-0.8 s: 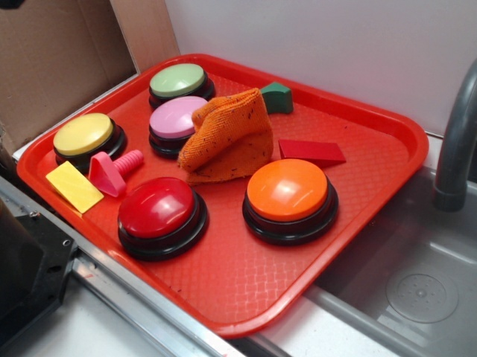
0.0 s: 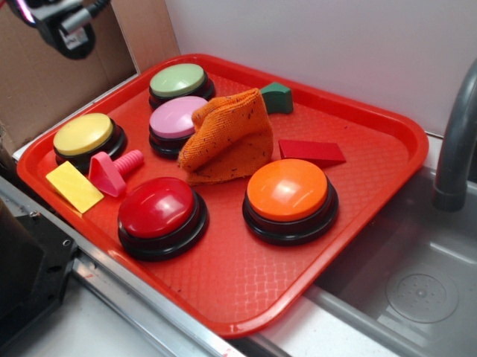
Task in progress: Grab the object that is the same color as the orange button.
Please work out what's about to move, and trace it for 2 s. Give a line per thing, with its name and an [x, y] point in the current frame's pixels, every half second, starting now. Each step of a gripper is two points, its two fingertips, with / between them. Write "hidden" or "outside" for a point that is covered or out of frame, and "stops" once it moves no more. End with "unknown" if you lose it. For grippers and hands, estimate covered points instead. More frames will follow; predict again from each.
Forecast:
orange cloth: [230, 140] [230, 140] [230, 140] [217, 137] [205, 134]
robot's right gripper: [47, 24]/[79, 45] [147, 64]/[177, 98] [207, 108]/[235, 141] [224, 120]/[249, 149] [210, 125]/[224, 136]

